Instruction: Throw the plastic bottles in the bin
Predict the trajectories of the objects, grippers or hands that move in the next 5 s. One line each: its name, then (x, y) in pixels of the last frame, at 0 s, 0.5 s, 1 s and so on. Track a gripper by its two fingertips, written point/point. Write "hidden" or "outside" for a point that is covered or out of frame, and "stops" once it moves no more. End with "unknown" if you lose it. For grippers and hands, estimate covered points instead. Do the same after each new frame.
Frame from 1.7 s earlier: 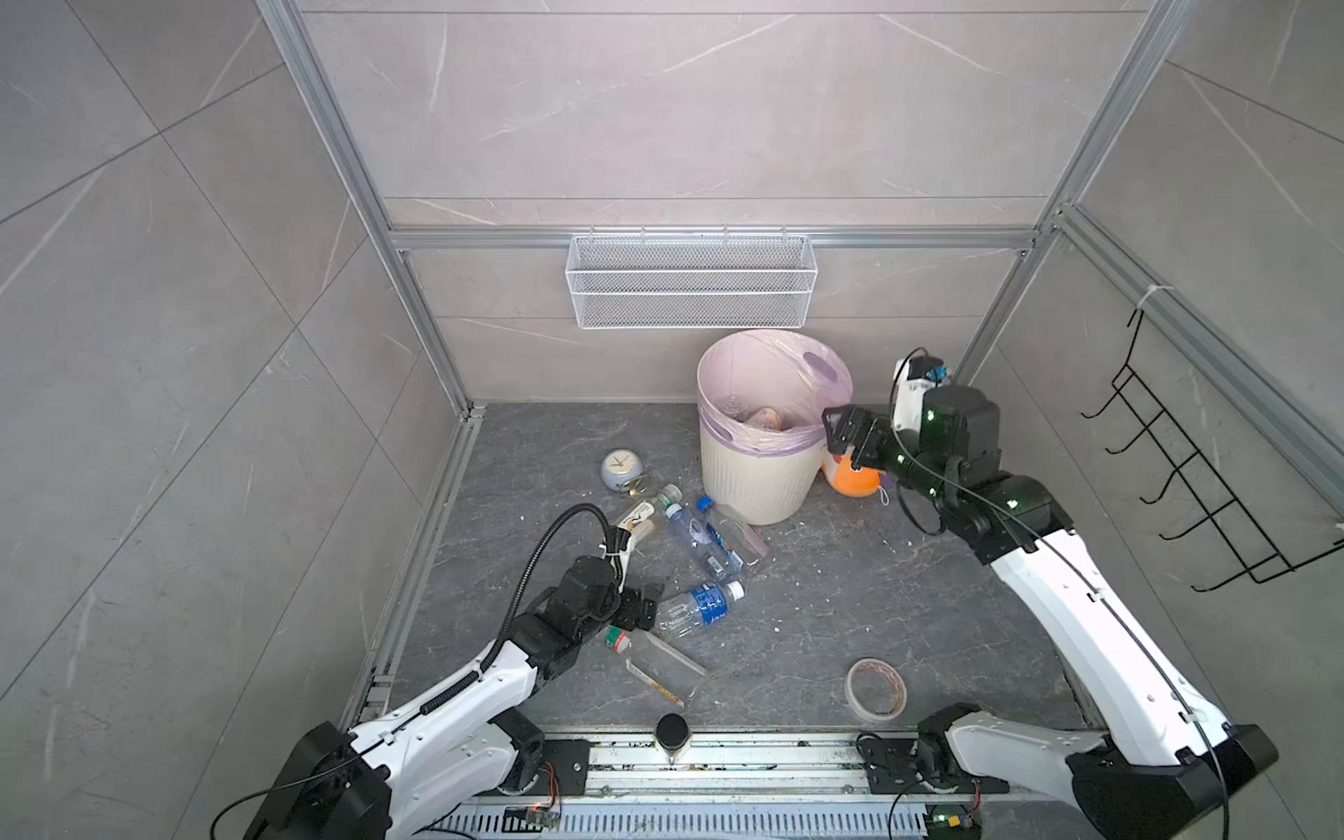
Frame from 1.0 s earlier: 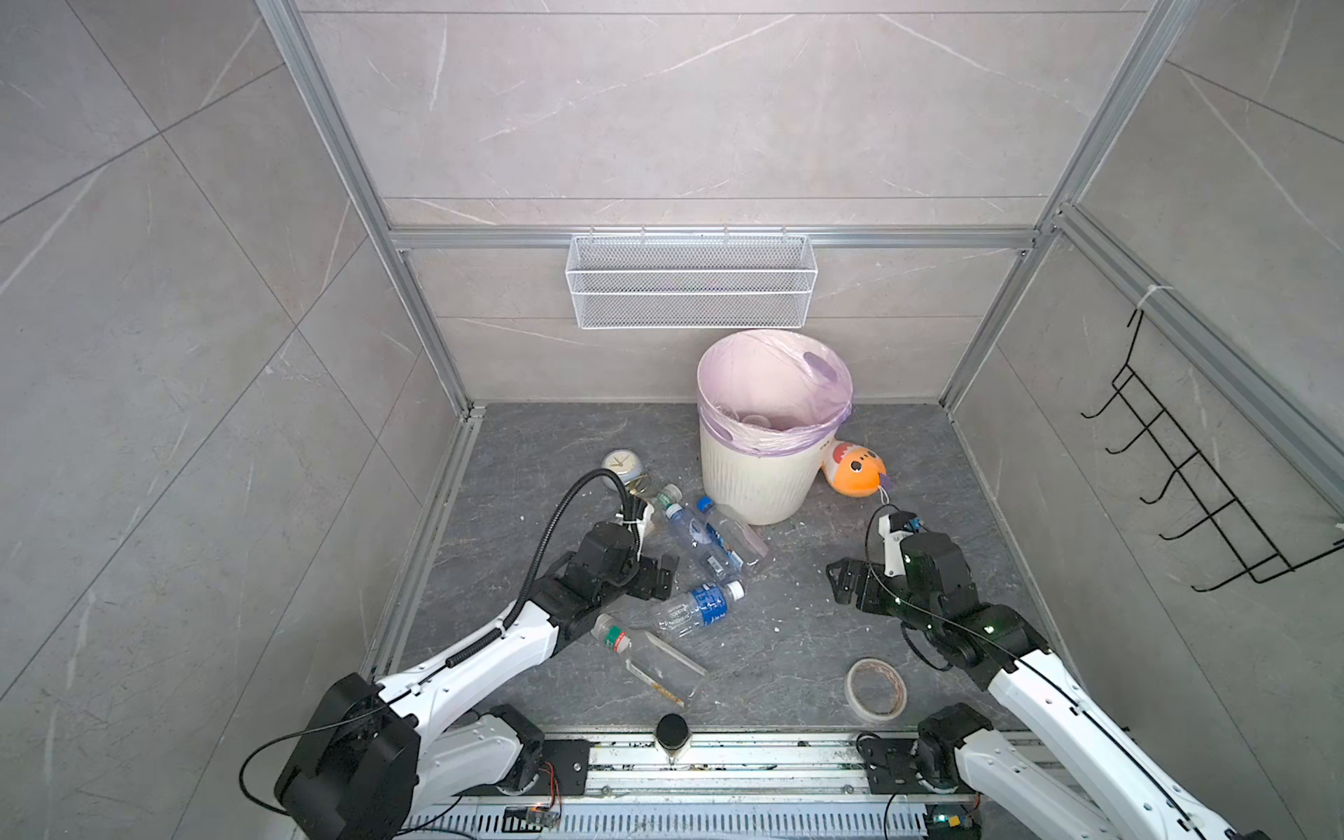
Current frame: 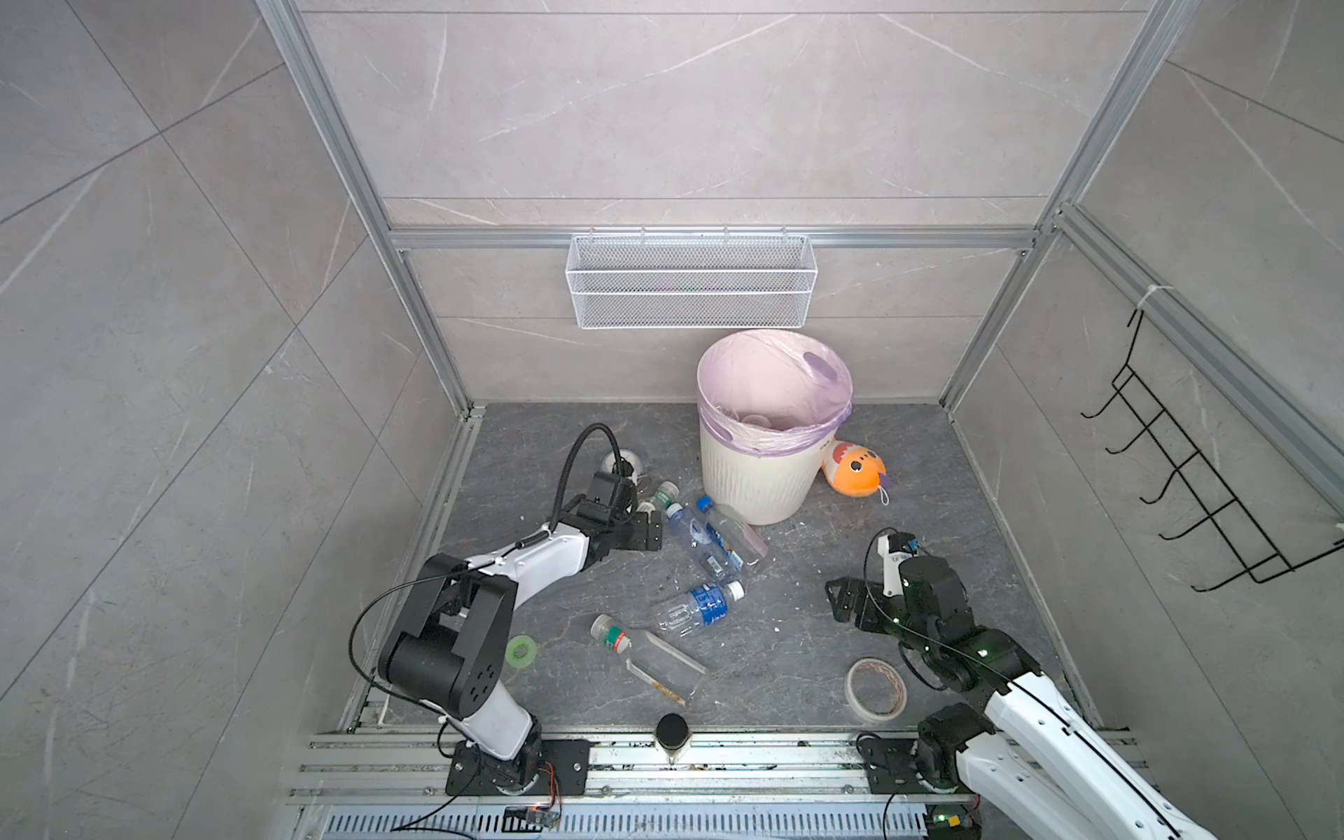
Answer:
clear bottle with cream label and green neck: (643, 517) (643, 517) (641, 517) (637, 514) (635, 507) (634, 493) (647, 433) (752, 349) hidden hidden hidden
left gripper: (664, 519)/(662, 550) (665, 520)/(662, 550) (655, 519)/(653, 546) (651, 523)/(646, 552) (645, 526)/(639, 558) (641, 521)/(632, 559) (651, 458)/(643, 498) (758, 323)/(741, 365) (723, 379)/(707, 421) (668, 433)/(659, 468) (655, 456)/(647, 489)
right gripper: (825, 584)/(836, 617) (825, 584)/(836, 617) (825, 584)/(836, 617) (825, 584)/(836, 617) (825, 584)/(836, 617) (825, 584)/(836, 617) (825, 584)/(836, 617) (825, 584)/(836, 617) (820, 584)/(833, 619) (764, 611)/(787, 647) (672, 670)/(701, 703)

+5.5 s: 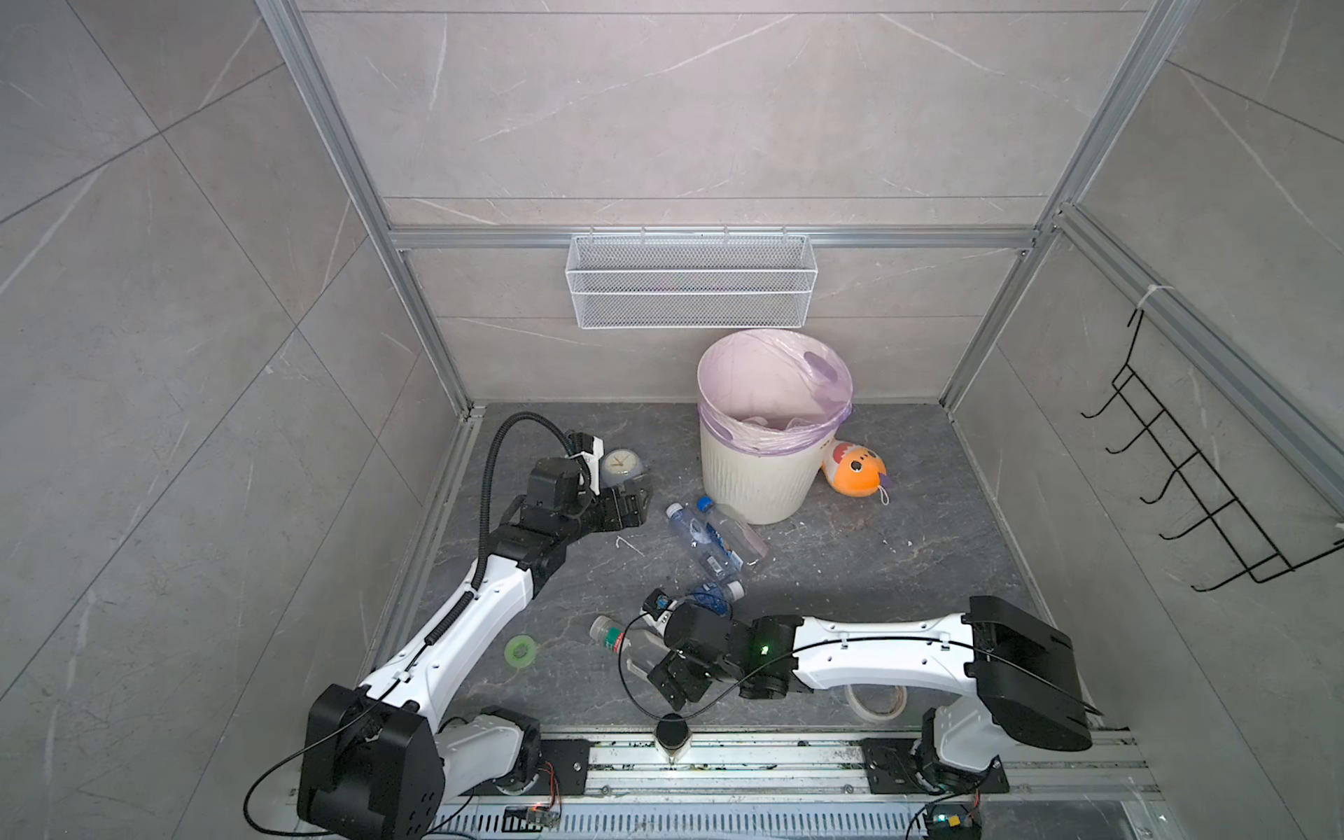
clear bottle with orange label and green neck: (653, 659) (653, 659) (653, 659) (653, 659) (651, 648) (690, 628) (738, 598) (774, 538) (800, 462) (826, 387) (787, 395)
left gripper: (651, 493)/(645, 523) (649, 508)/(641, 539) (649, 512)/(641, 544) (649, 512)/(641, 544) (649, 513)/(641, 544) (652, 515)/(643, 546) (662, 522)/(653, 553) (672, 534)/(663, 566) (680, 548)/(671, 580) (689, 562)/(679, 594) (689, 567)/(679, 600)
right gripper: (649, 674)/(676, 706) (638, 676)/(669, 707) (637, 676)/(668, 707) (641, 671)/(673, 701) (648, 663)/(684, 695) (698, 651)/(731, 690) (741, 625)/(769, 671) (769, 566)/(790, 615) (789, 489)/(803, 540) (809, 412)/(816, 465) (780, 348)/(776, 390)

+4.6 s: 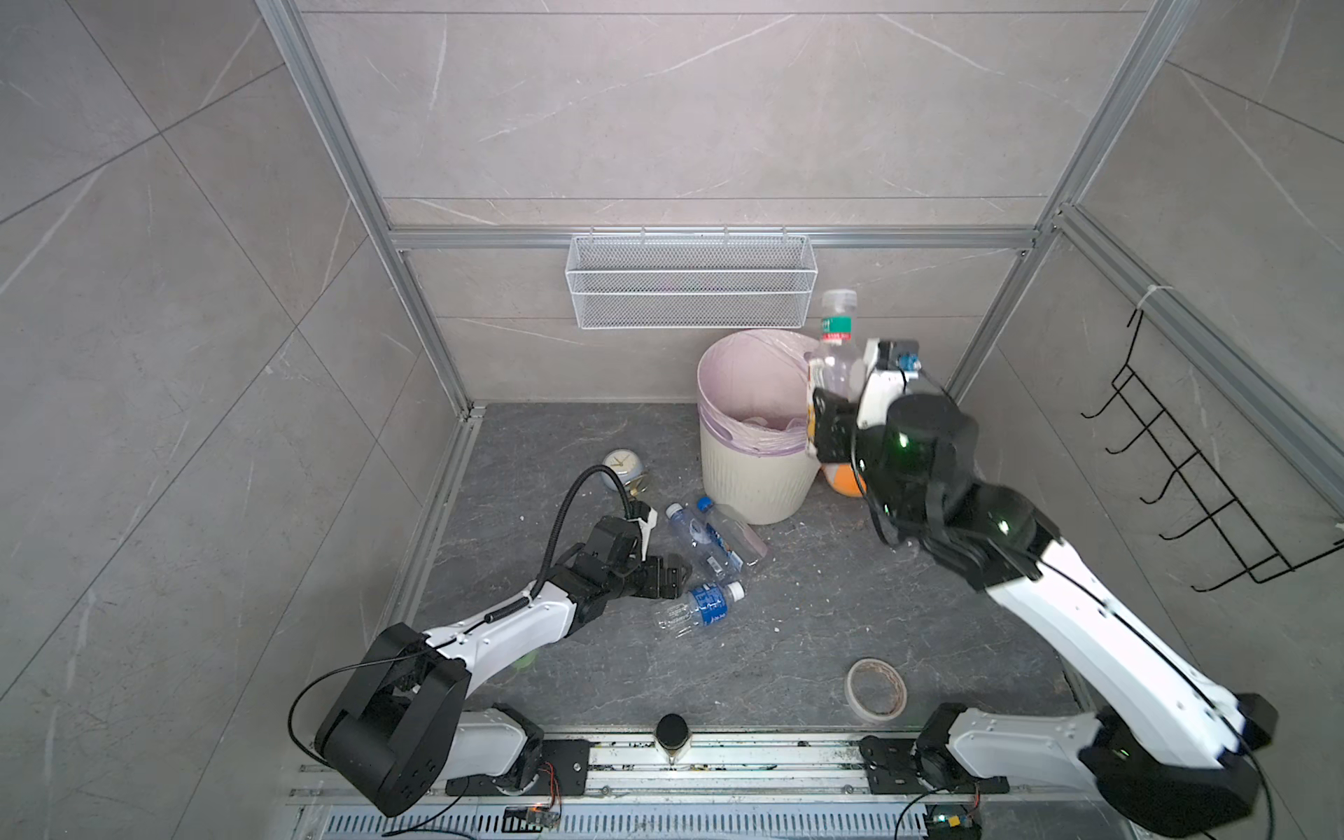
clear bottle with orange label and green neck: (832, 372) (779, 400) stops
left gripper: (691, 565)/(680, 596) (689, 566)/(679, 600) (693, 554)/(682, 586) (693, 550)/(682, 582) (693, 550)/(683, 582) (696, 556)/(685, 589) (709, 574)/(695, 605) (715, 593)/(699, 625) (719, 609)/(700, 641) stops
right gripper: (813, 397)/(819, 449) (778, 342)/(772, 383) (817, 379)/(819, 423) (819, 452)/(823, 494) (815, 517)/(826, 559) (824, 559)/(837, 601) (834, 564)/(846, 606) (837, 571)/(848, 613) (834, 580)/(844, 619) stops

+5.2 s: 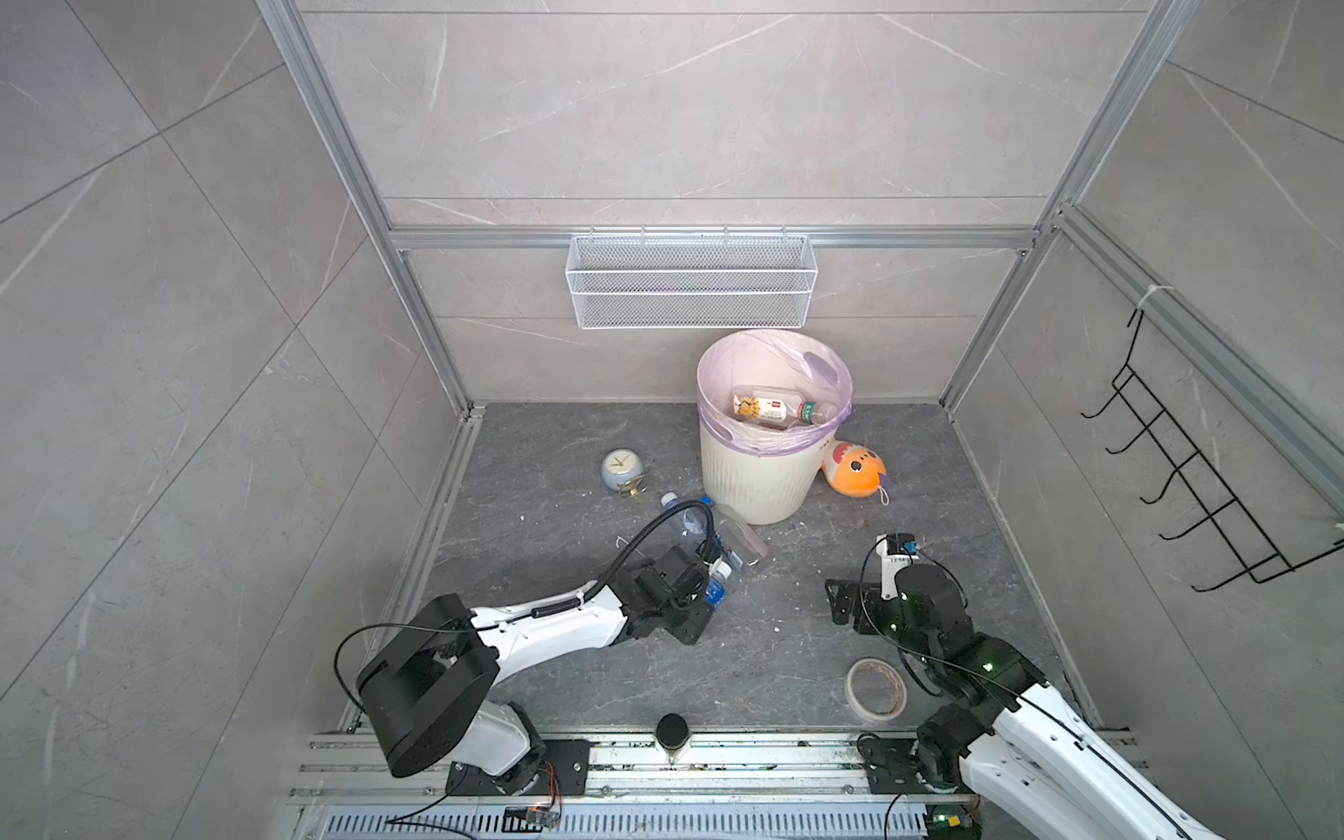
blue-label bottle with white cap: (695, 601) (689, 593) (678, 573) (704, 451) (726, 360) (733, 386) stops
left gripper: (712, 607)/(695, 640) (699, 607)/(679, 643) (678, 601)/(659, 638) (714, 471)/(693, 512) (740, 367)/(719, 410) (717, 378)/(702, 417) (688, 453)/(677, 488) (666, 514)/(657, 546) (654, 556)/(645, 588) (652, 576)/(640, 611) (655, 583)/(639, 623)
right gripper: (825, 582)/(836, 622) (825, 582)/(836, 622) (825, 582)/(836, 622) (825, 582)/(836, 622) (825, 582)/(836, 622) (824, 583)/(835, 623) (791, 578)/(803, 618) (745, 557)/(756, 597) (696, 534)/(707, 573) (666, 528)/(680, 563) (651, 532)/(668, 564)

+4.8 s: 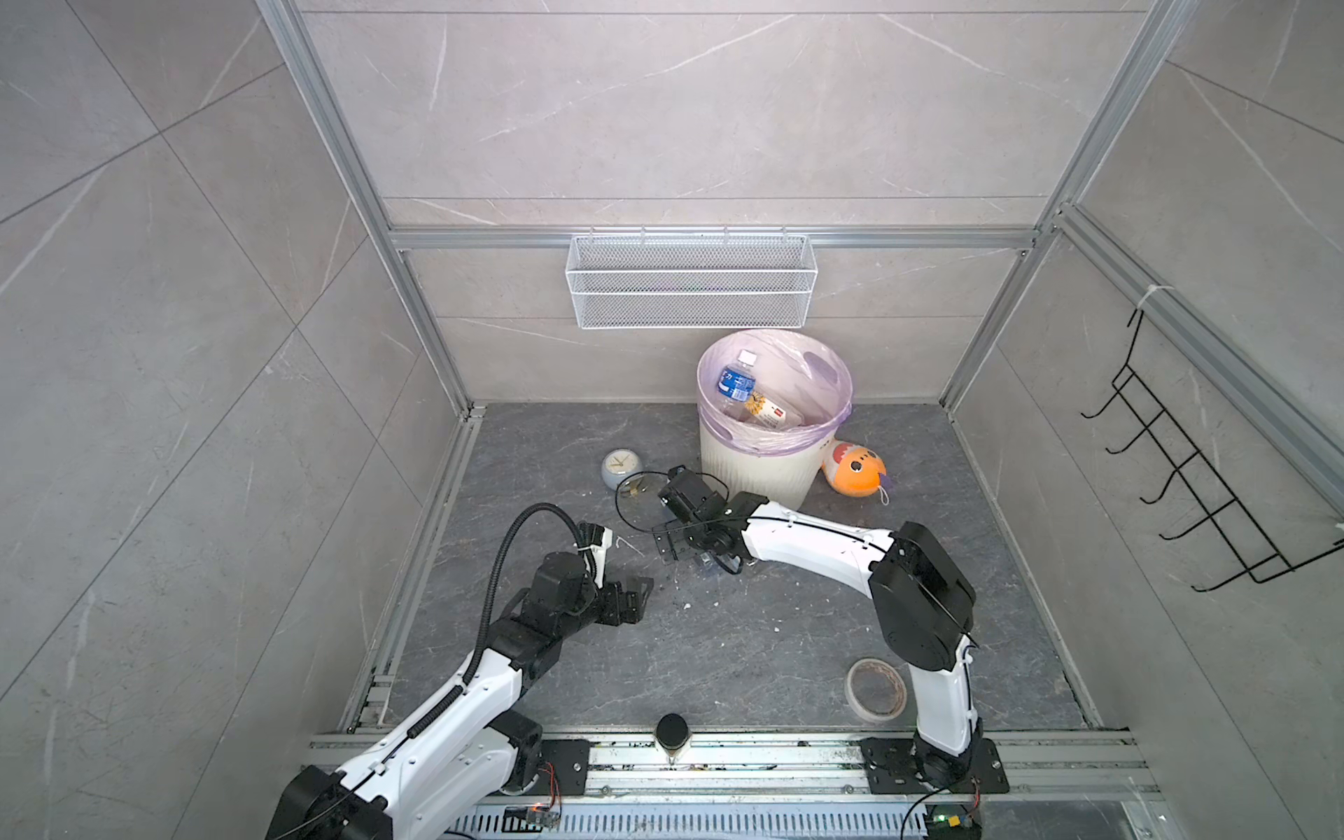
slim clear bottle with white cap: (691, 533) (685, 538) (686, 539) (698, 549) (722, 561) (753, 562) (776, 512) (770, 376) (733, 403) stops
left gripper: (653, 582)/(638, 619) (657, 586)/(641, 628) (657, 586)/(641, 628) (658, 588)/(641, 629) (660, 590)/(643, 629) (662, 590)/(645, 628) (662, 590)/(645, 628) (662, 590)/(645, 627) (665, 585)/(648, 624) (689, 563)/(673, 601) (702, 556)/(687, 591)
right gripper: (653, 529)/(670, 561) (647, 535)/(666, 569) (656, 541)/(674, 573) (680, 561)/(697, 596) (715, 589)/(734, 629) (750, 597)/(768, 645) (765, 547)/(779, 599) (762, 393)/(764, 440) (791, 359)/(783, 404) (797, 449)/(799, 490) (783, 516)/(792, 553)

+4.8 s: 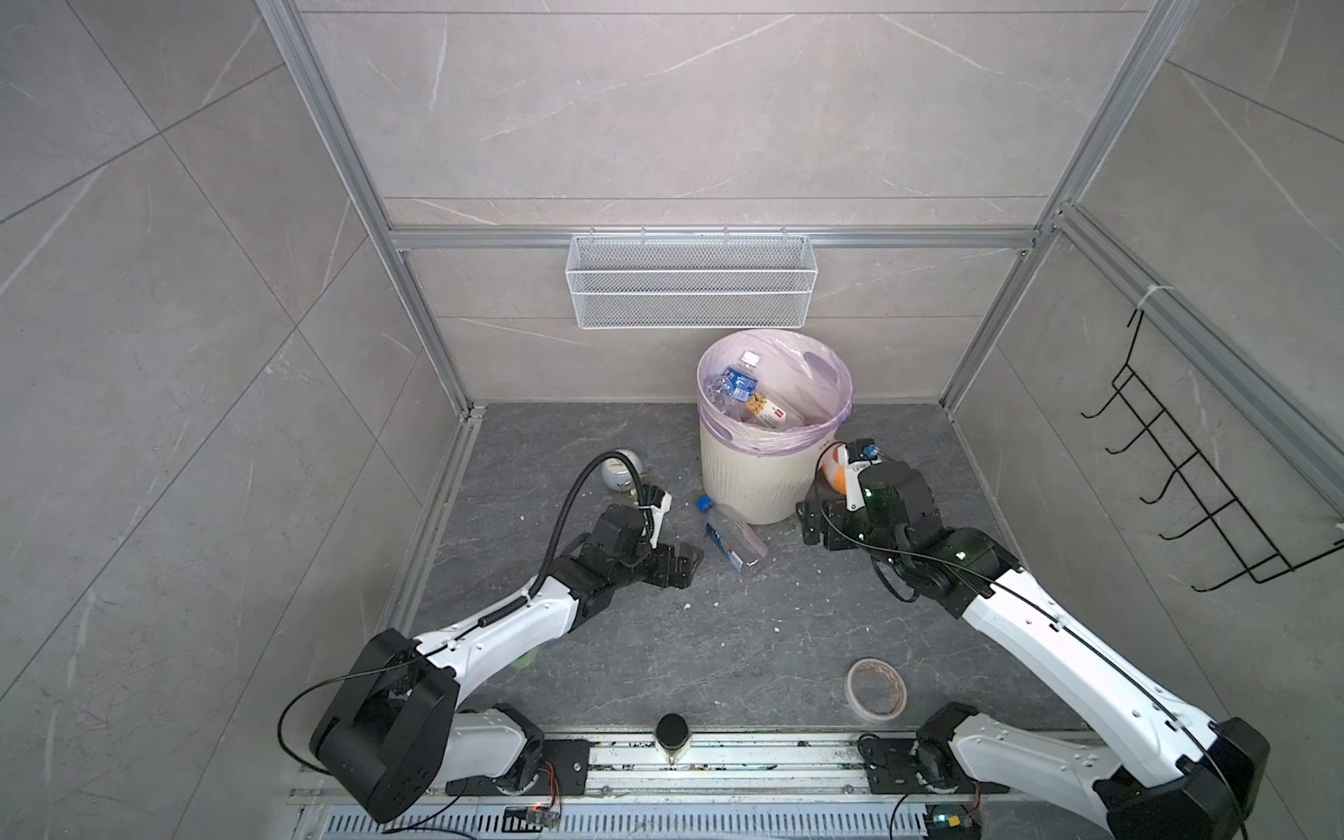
clear bottle with blue cap: (733, 533) (733, 533) (733, 533) (734, 533) (735, 533) (742, 538) (760, 548) (786, 543) (823, 513) (844, 445) (785, 388)
left gripper: (703, 550)/(689, 586) (700, 565)/(684, 599) (696, 575)/(679, 608) (692, 578)/(676, 611) stops
right gripper: (798, 506)/(806, 544) (760, 530)/(771, 566) (734, 543)/(747, 578) (725, 541)/(740, 575) (717, 539)/(733, 571) (724, 546)/(741, 579) (753, 567)/(773, 603) (784, 569)/(804, 611) (816, 541)/(836, 593) (832, 472)/(844, 531) (788, 374)/(787, 419)

